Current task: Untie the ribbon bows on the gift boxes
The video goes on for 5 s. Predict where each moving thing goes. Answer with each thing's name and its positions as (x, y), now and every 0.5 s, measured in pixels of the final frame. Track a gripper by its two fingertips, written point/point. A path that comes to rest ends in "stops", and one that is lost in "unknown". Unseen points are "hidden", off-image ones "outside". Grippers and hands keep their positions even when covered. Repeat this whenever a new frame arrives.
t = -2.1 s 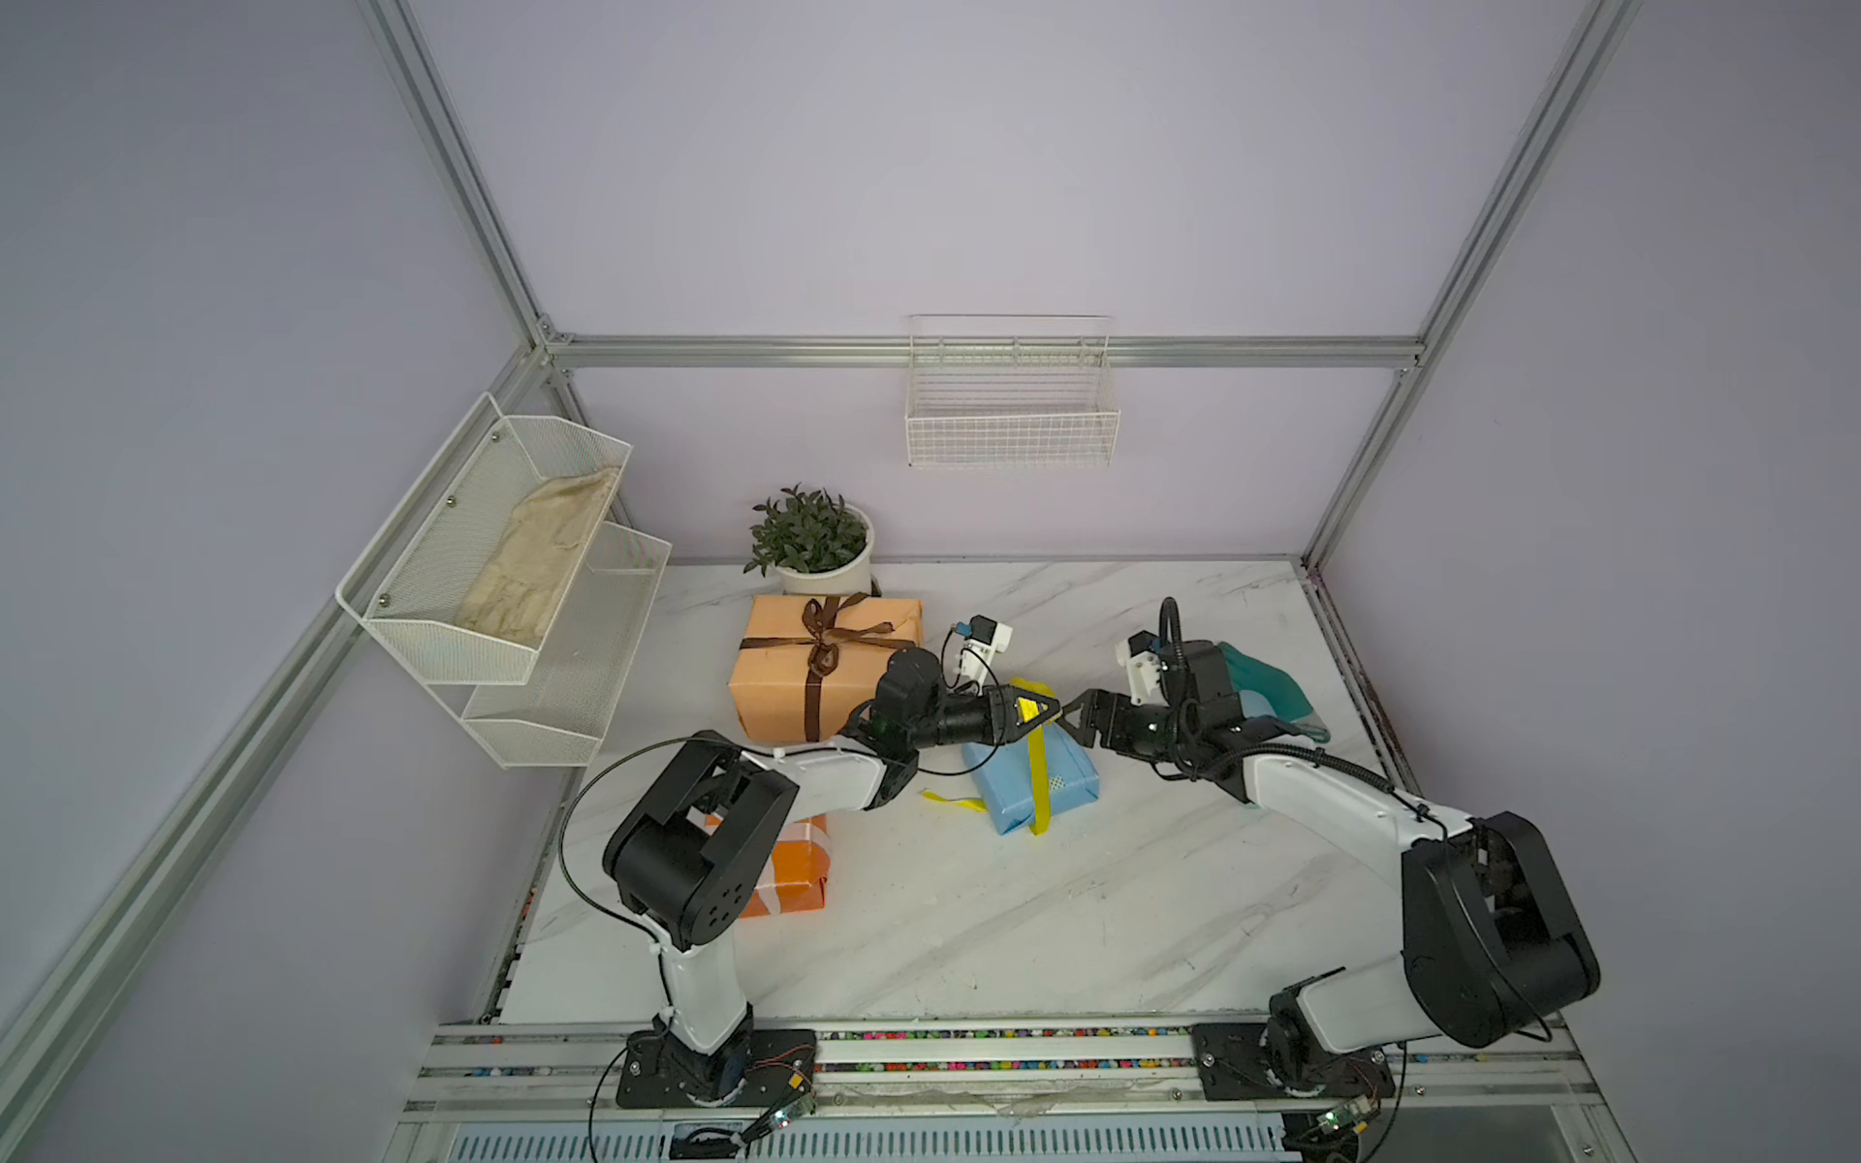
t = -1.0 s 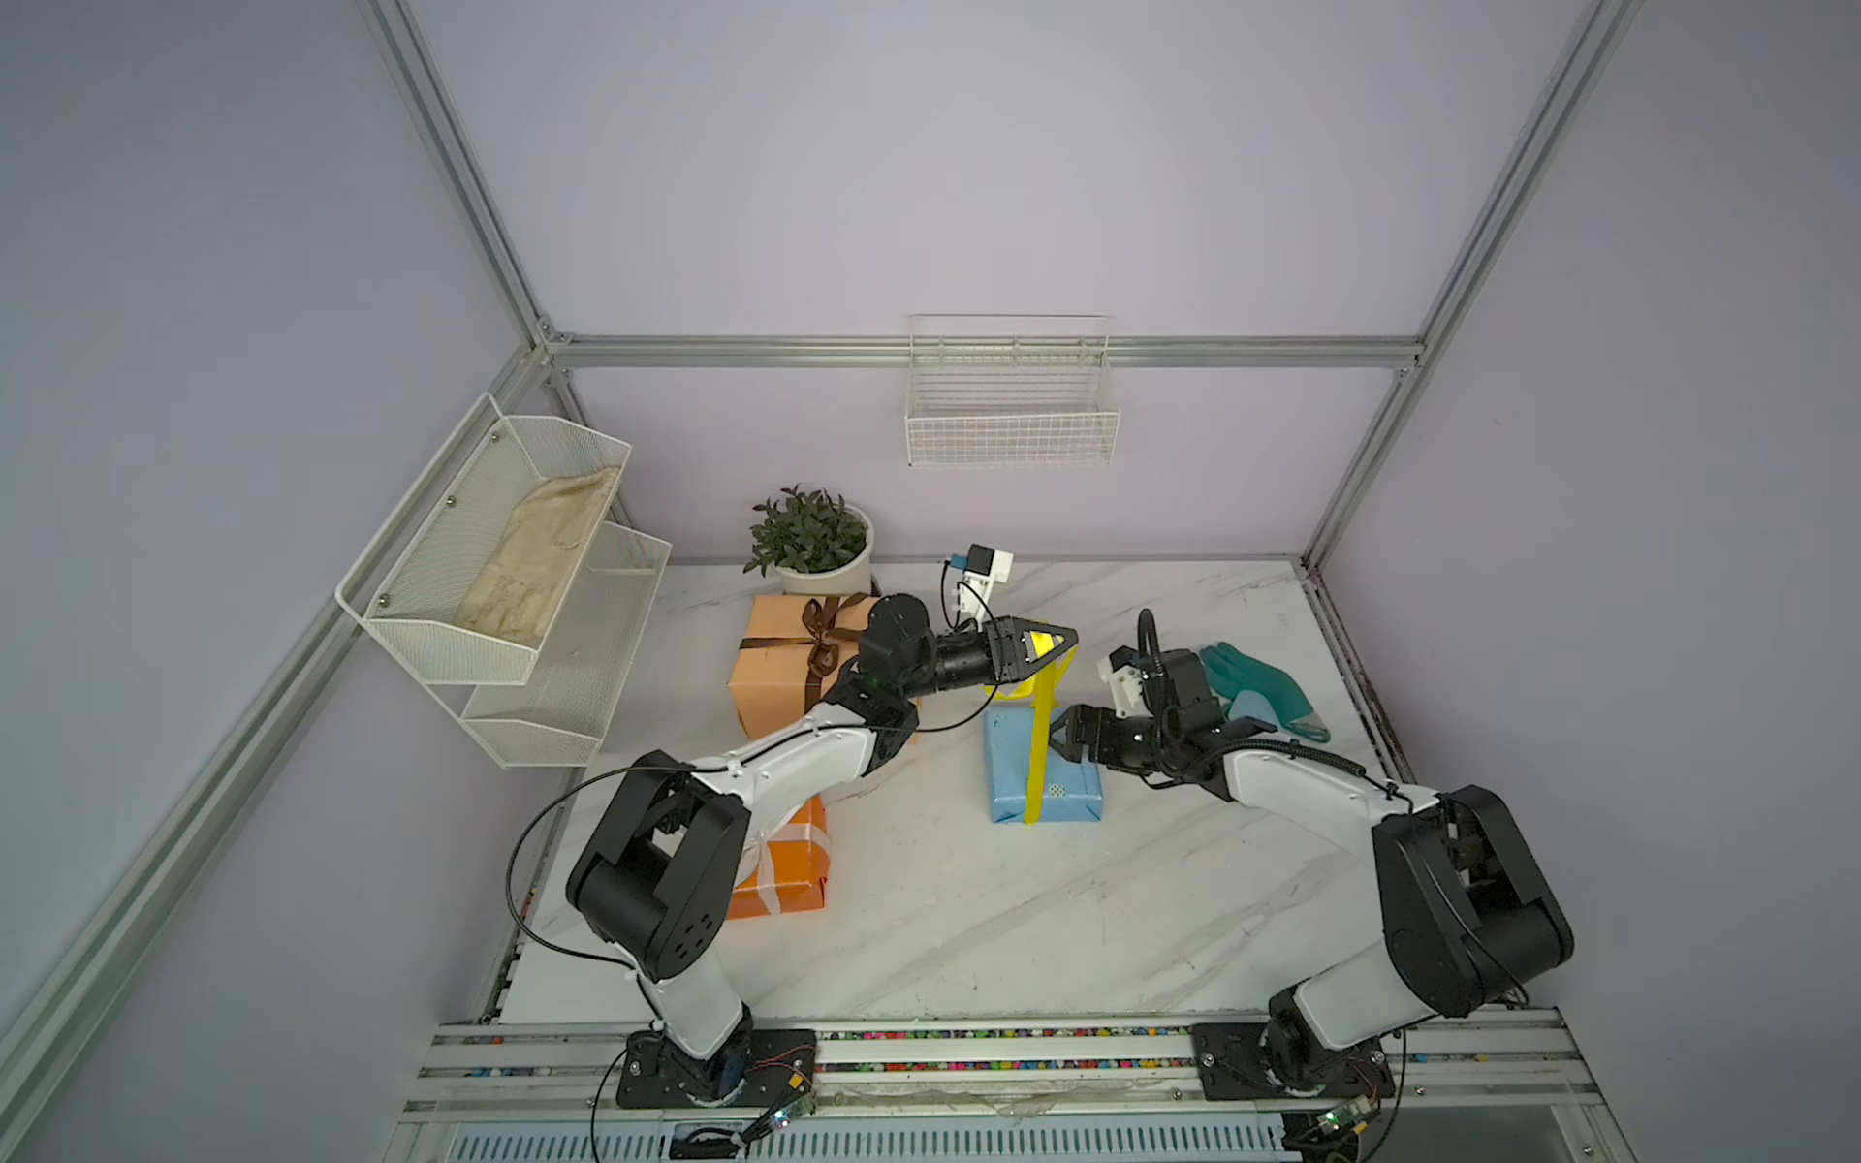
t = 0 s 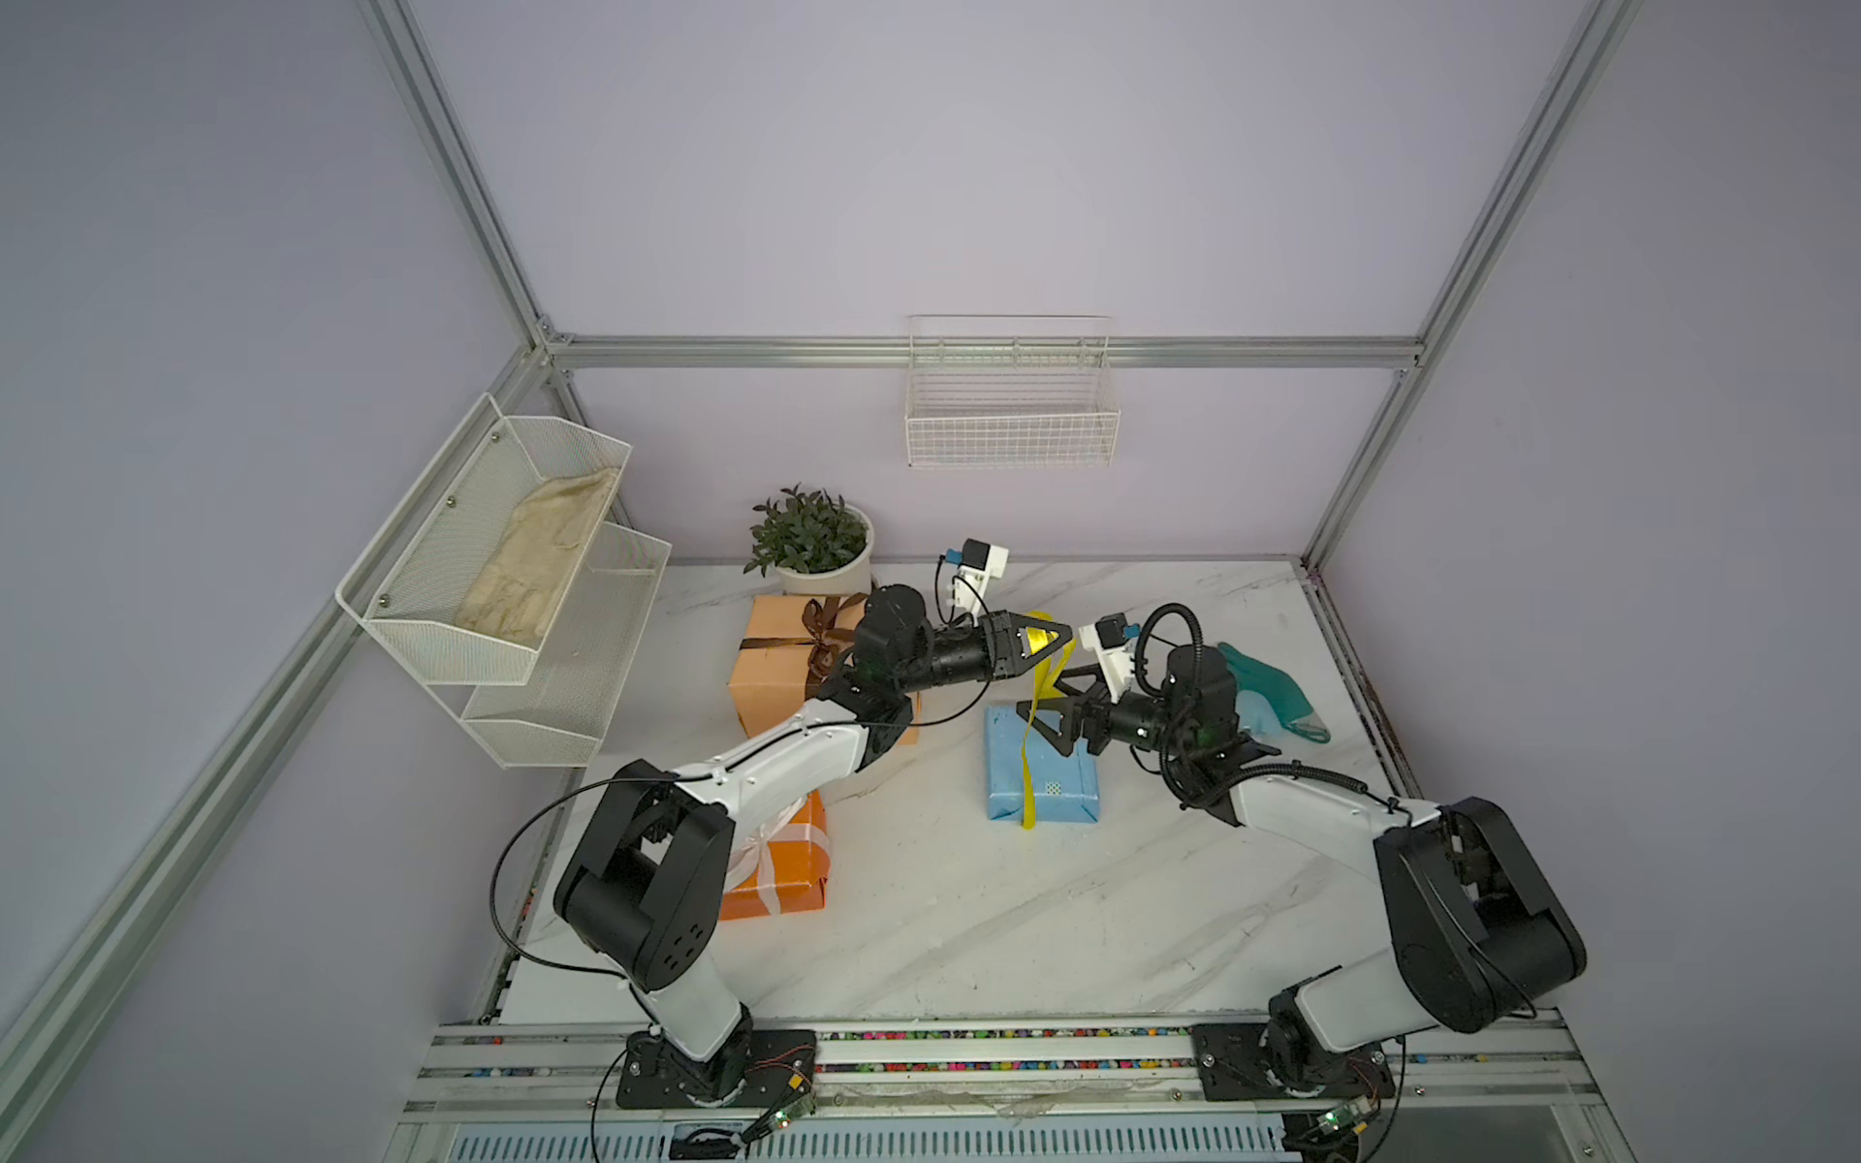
blue gift box: (1041, 762) (1040, 762) (1039, 764) (1035, 766) (1034, 764) (1030, 764) (1027, 765) (1032, 749) (1037, 732) stops
yellow ribbon: (1035, 704) (1026, 704) (1024, 706) (1024, 707) (1021, 709) (1021, 710) (1031, 700) (1046, 655) (1060, 609) (1084, 563) (1169, 513)
robot's left gripper: (1069, 633)/(1070, 633) (1043, 624)/(1044, 624) (1050, 632)/(1051, 632) (1051, 636)/(1052, 636) (1052, 636)/(1053, 636) (1047, 627)/(1052, 625) (975, 642)/(1023, 625) (937, 672)/(989, 655) (945, 696)/(997, 680) (959, 715)/(1010, 699) (980, 731)/(1030, 715)
robot's right gripper: (1019, 708)/(1049, 679) (1024, 728)/(1038, 687) (1008, 733)/(1022, 702) (1011, 720)/(1012, 718) (1005, 708)/(1020, 688) (1013, 706)/(1014, 704) (1019, 693)/(1020, 692) (1026, 636)/(1027, 635) (1037, 584)/(1039, 582) (1080, 507)/(1082, 505) (1201, 407)/(1205, 406)

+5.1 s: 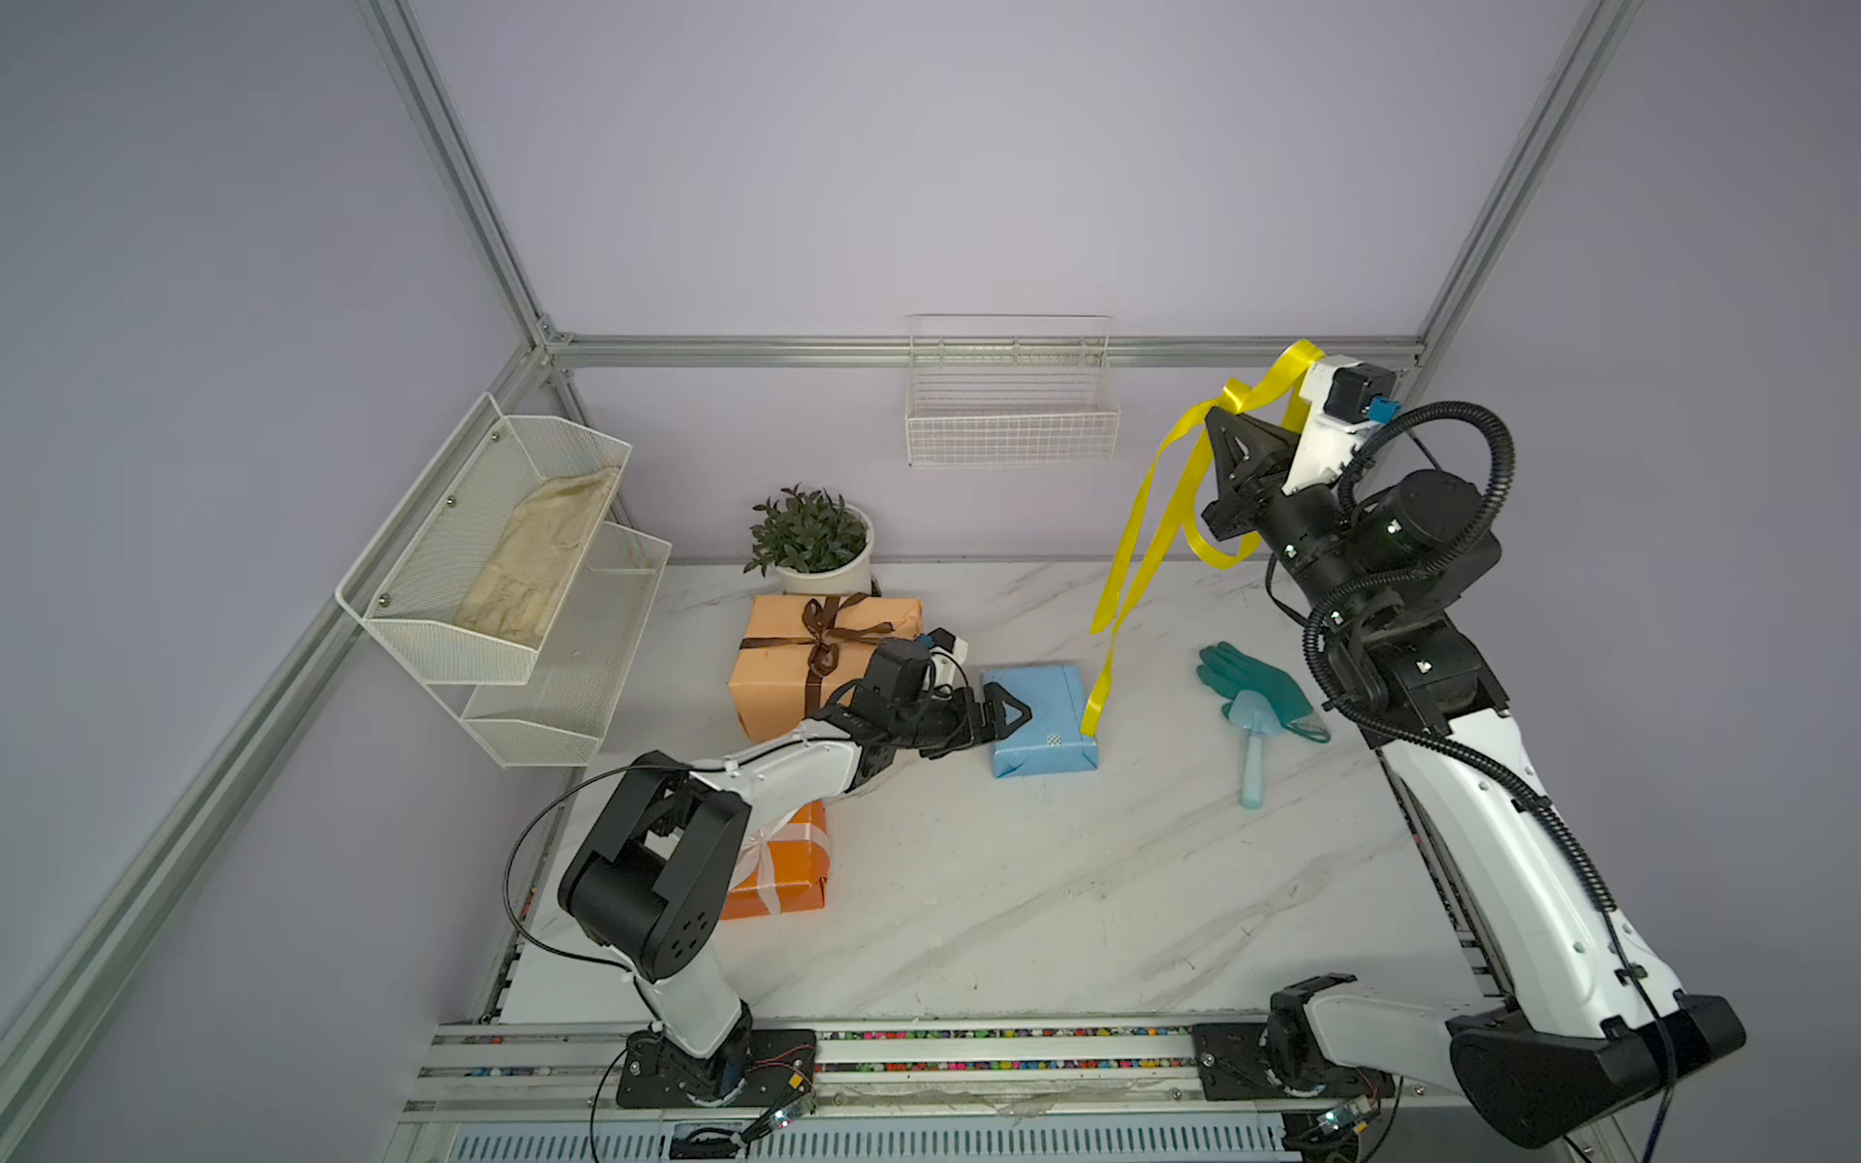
blue gift box: (1038, 718) (1038, 718) (1038, 718) (1038, 718) (1034, 707) (1021, 665) (1018, 639) (1023, 637) (1029, 635) stops
yellow ribbon: (1181, 506) (1158, 637) (1141, 670) (1149, 677) stops
large peach gift box: (826, 669) (826, 669) (826, 669) (826, 669) (826, 669) (826, 669) (849, 680) (898, 703) (948, 726) (988, 739) (1009, 739)
brown ribbon: (823, 643) (823, 643) (823, 643) (823, 643) (823, 643) (823, 643) (846, 653) (894, 677) (943, 700) (983, 713) (1007, 716)
robot's left gripper: (981, 731)/(1030, 715) (978, 734)/(1028, 719) (951, 712)/(1007, 702) (878, 668)/(932, 647) (751, 649)/(806, 612) (722, 660)/(776, 620) (758, 633)/(807, 604) (807, 644)/(853, 624) (841, 667)/(887, 651) (945, 657)/(988, 649) (870, 654)/(928, 642)
robot's right gripper: (1212, 415)/(1215, 414) (1182, 584)/(1184, 584) (1120, 682)/(1173, 708) (1090, 676)/(1152, 692) (993, 772)/(1049, 784) (995, 685)/(1050, 699) (956, 665)/(997, 672) (941, 685)/(970, 687) (946, 787)/(981, 780) (1038, 737)/(1101, 732) (1054, 689)/(1102, 696)

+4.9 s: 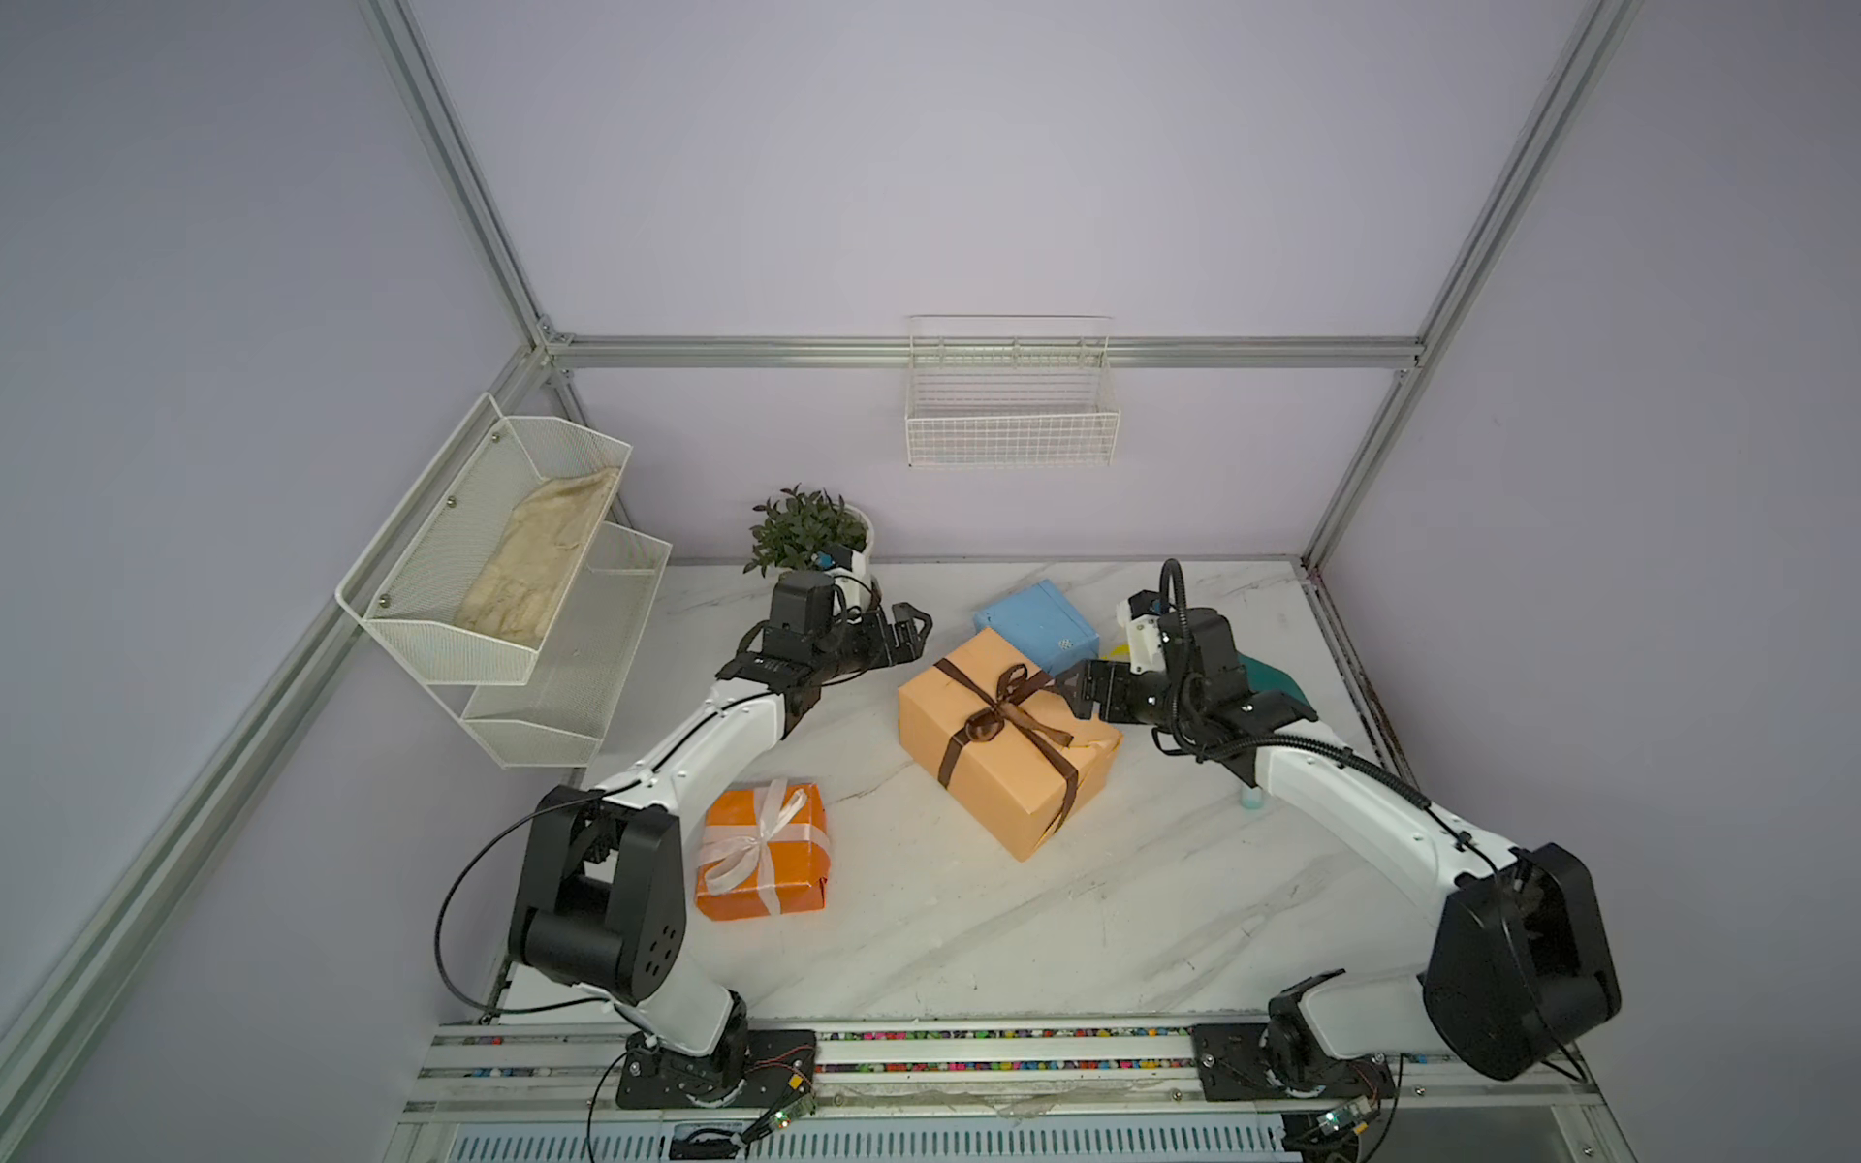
robot's left gripper: (874, 634)/(932, 623) (921, 720)/(973, 702) (943, 697)/(996, 683) (926, 685)/(983, 688) (991, 726)/(1029, 735) (1001, 720)/(1029, 727) (1011, 715)/(1017, 717) (1012, 716)/(1021, 719) (997, 703)/(1006, 706) (991, 696)/(1013, 702) (976, 706)/(1000, 715)
robot's right gripper: (1057, 681)/(1113, 685) (1043, 737)/(1075, 746) (1050, 745)/(1090, 752) (1046, 717)/(1076, 718) (1075, 691)/(1110, 694) (1065, 709)/(1096, 710) (1053, 723)/(1079, 724) (1033, 733)/(1051, 731) (1060, 724)/(1063, 724) (1021, 729)/(1052, 722) (1041, 726)/(1043, 725)

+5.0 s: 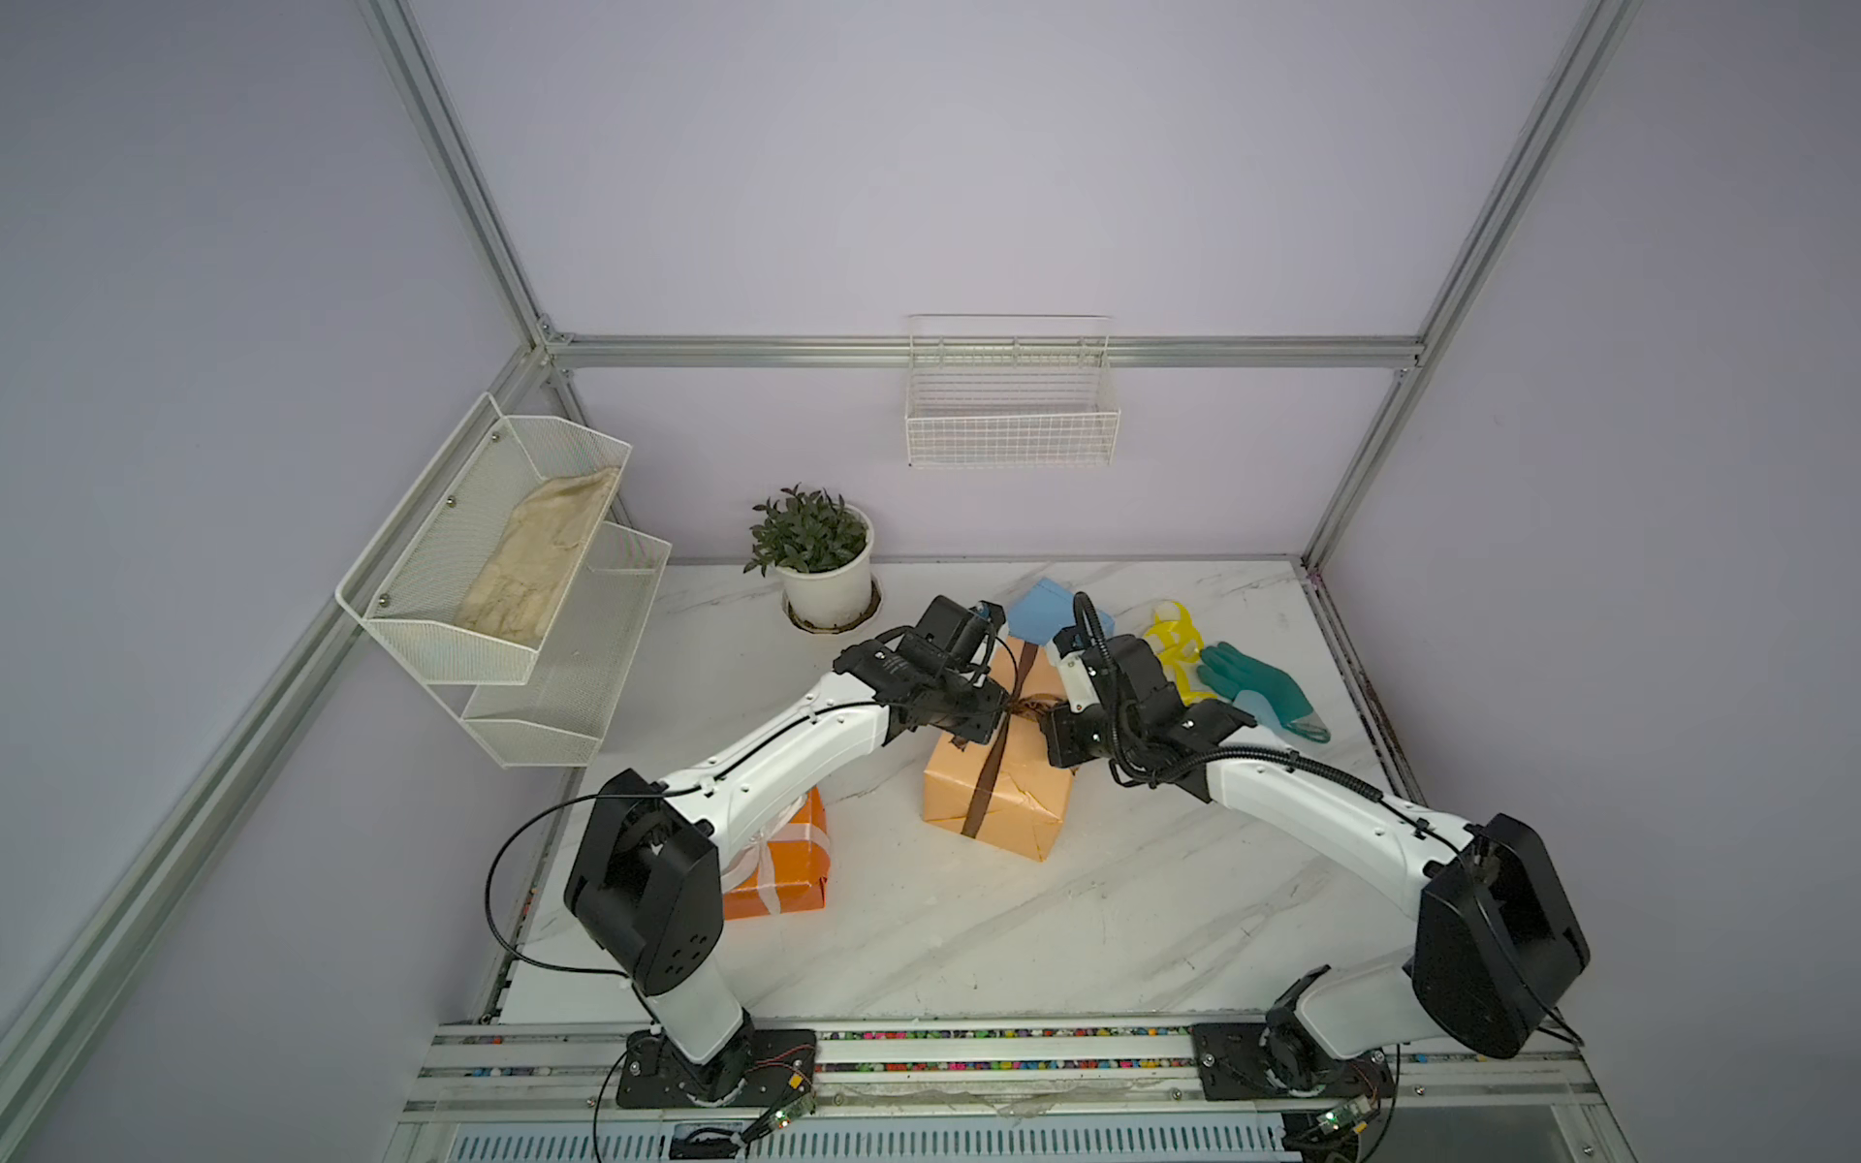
brown ribbon: (1006, 721) (1006, 721) (1006, 721) (1006, 721) (1010, 719) (1012, 718) (1012, 718) (1012, 718) (1023, 719) (1038, 721) (1044, 724)
robot's left gripper: (976, 706)/(1000, 715) (986, 709)/(989, 710) (967, 705)/(1008, 725) (958, 696)/(998, 720) (973, 704)/(975, 705) (890, 684)/(893, 685) (833, 677)/(905, 680) (889, 731)/(956, 723) (944, 787)/(1006, 770) (927, 731)/(989, 719) (933, 686)/(995, 713)
robot's right gripper: (1041, 726)/(1043, 725) (1038, 726)/(1041, 725) (1035, 725)/(1038, 725) (1031, 726)/(1034, 726) (1044, 731)/(1047, 731) (1141, 741)/(1144, 742) (1136, 743)/(1185, 757) (1054, 644)/(1106, 647) (1057, 656)/(1093, 663) (1096, 732)/(1137, 748) (1064, 667)/(1096, 664)

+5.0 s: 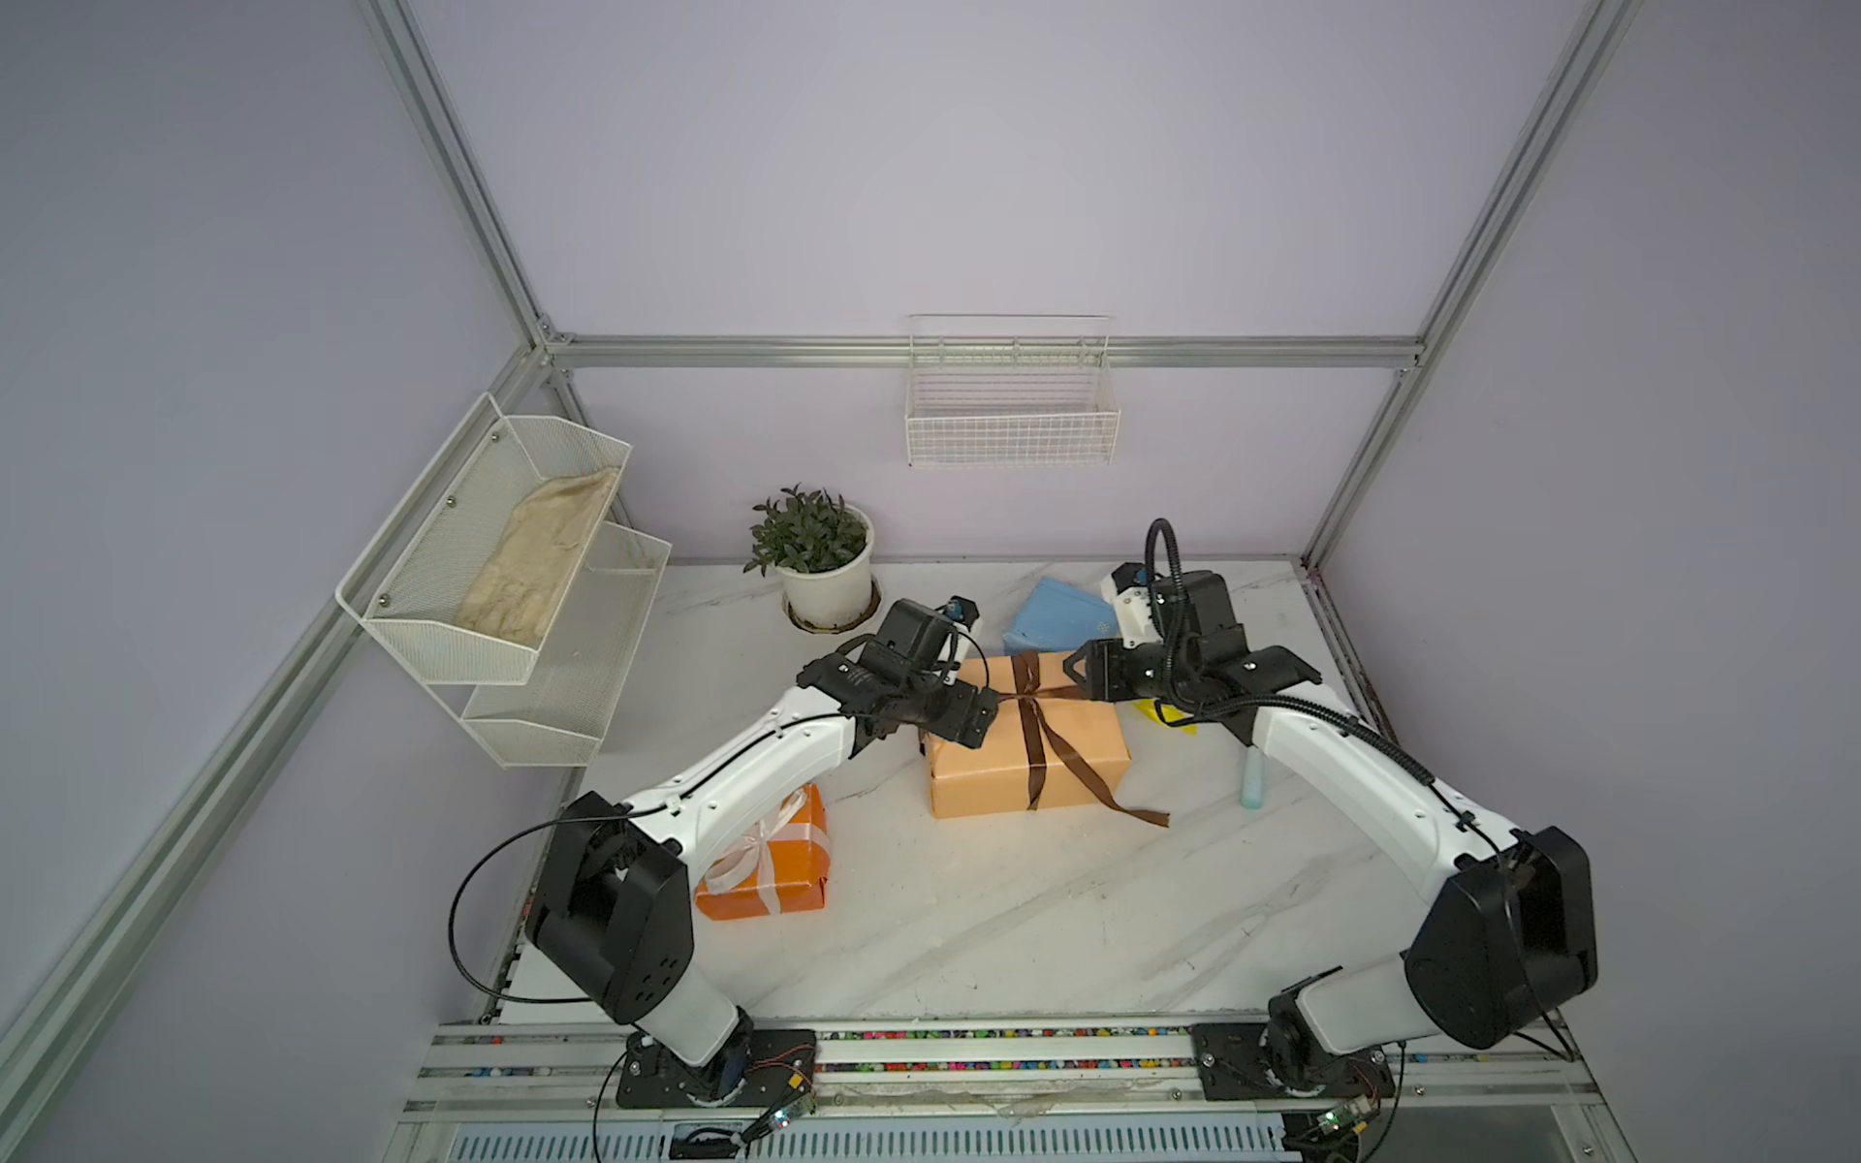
brown ribbon: (1044, 724) (1041, 724) (1041, 724) (1041, 724) (1041, 724) (1033, 708) (1027, 701) (1027, 727) (1022, 727) (1006, 726) (1004, 721)
robot's left gripper: (933, 686)/(995, 713) (966, 681)/(1008, 716) (976, 693)/(994, 710) (982, 696)/(991, 704) (984, 697)/(986, 699) (944, 685)/(947, 686) (870, 717)/(873, 718) (824, 741)/(846, 735) (837, 682)/(906, 669) (916, 620)/(976, 620) (935, 654)/(990, 652)
robot's right gripper: (1064, 667)/(1096, 664) (1046, 691)/(1079, 680) (1046, 698)/(1078, 683) (1038, 703)/(1071, 686) (1059, 696)/(1062, 694) (1105, 700)/(1108, 700) (1167, 716)/(1170, 717) (1186, 752)/(1198, 758) (1139, 679)/(1202, 705) (1115, 760)/(1152, 785) (1071, 748)/(1094, 783)

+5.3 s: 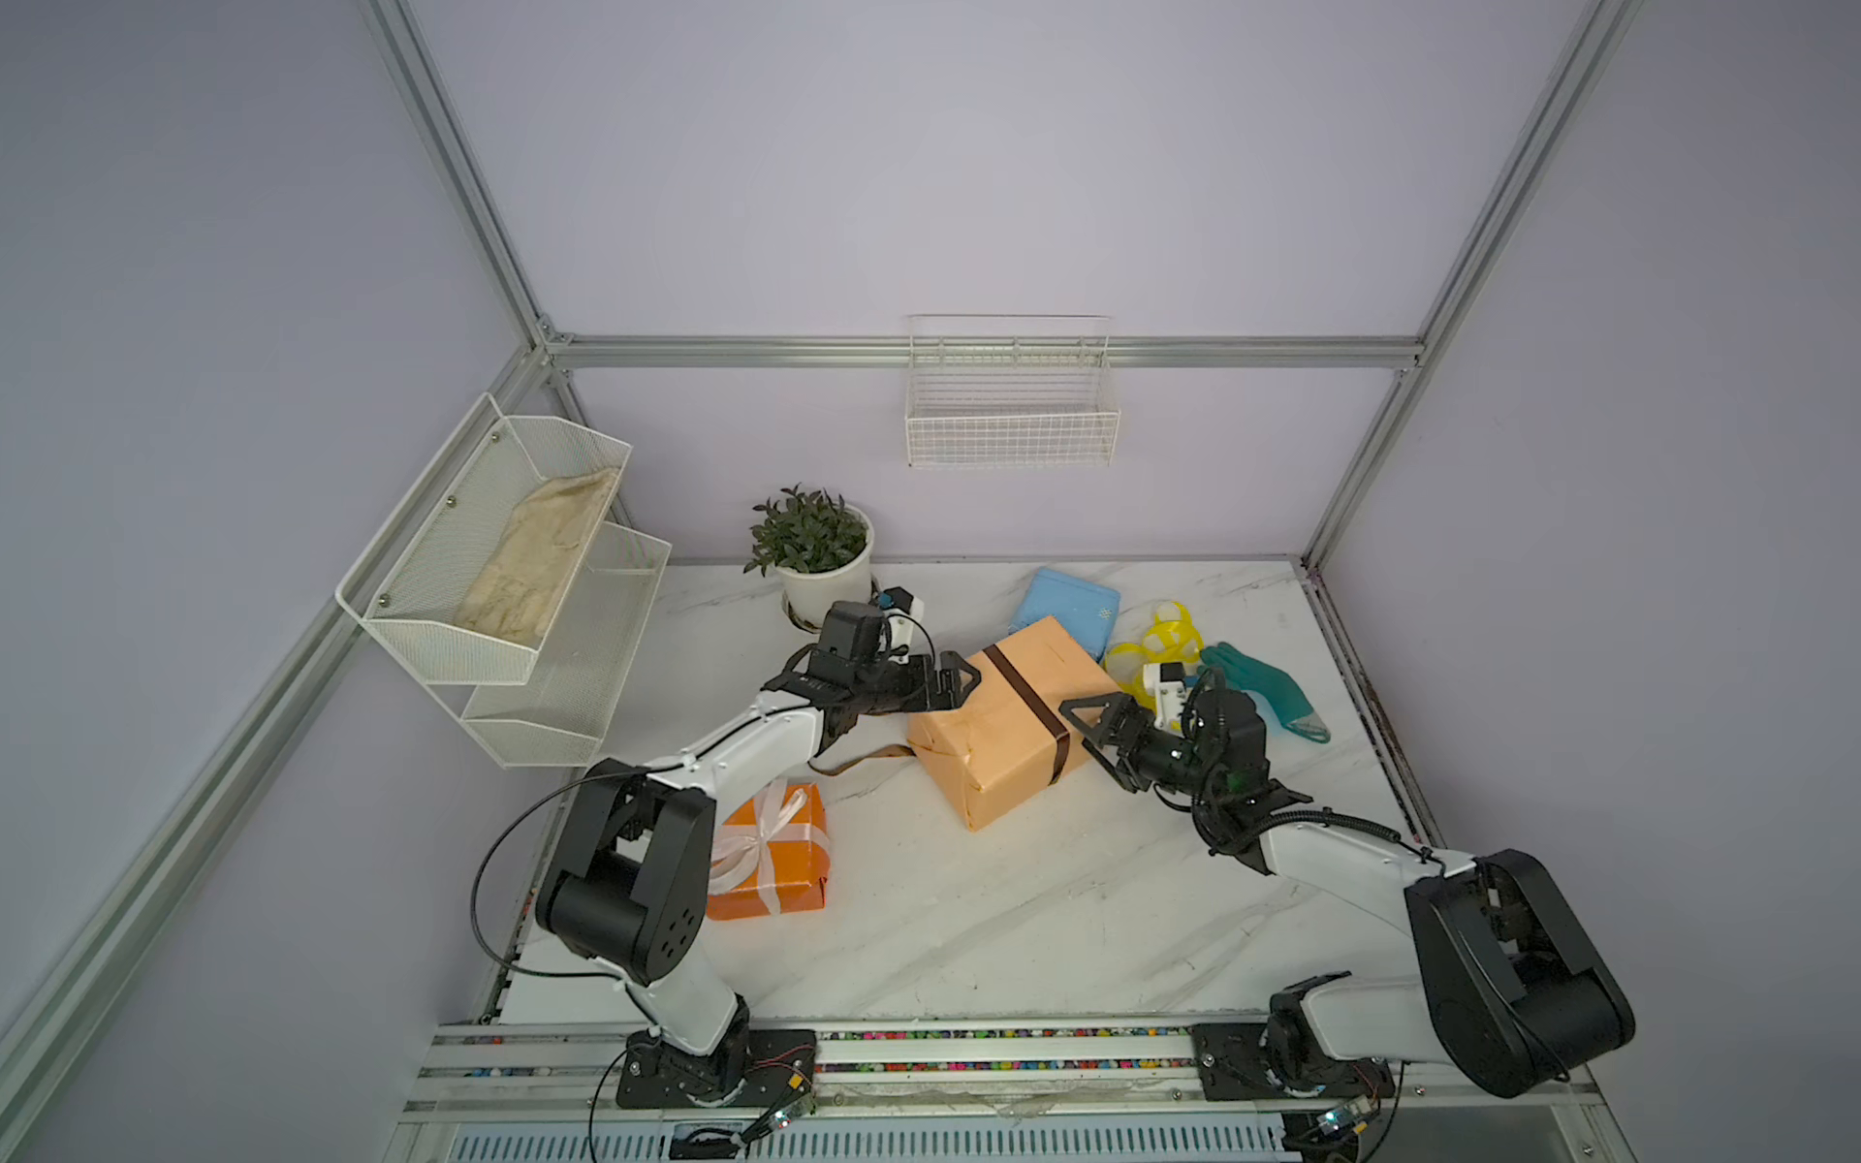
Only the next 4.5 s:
robot's left gripper: (926, 683)/(981, 677) (927, 747)/(982, 738) (907, 696)/(966, 688) stops
robot's right gripper: (1063, 707)/(1084, 742) (1069, 683)/(1105, 711) (1032, 676)/(1070, 670) (1011, 686)/(1046, 669) (993, 704)/(1020, 681) (998, 714)/(1018, 697) (1001, 710)/(1004, 708) (995, 709)/(997, 709) (989, 695)/(990, 696) (989, 679)/(990, 680)

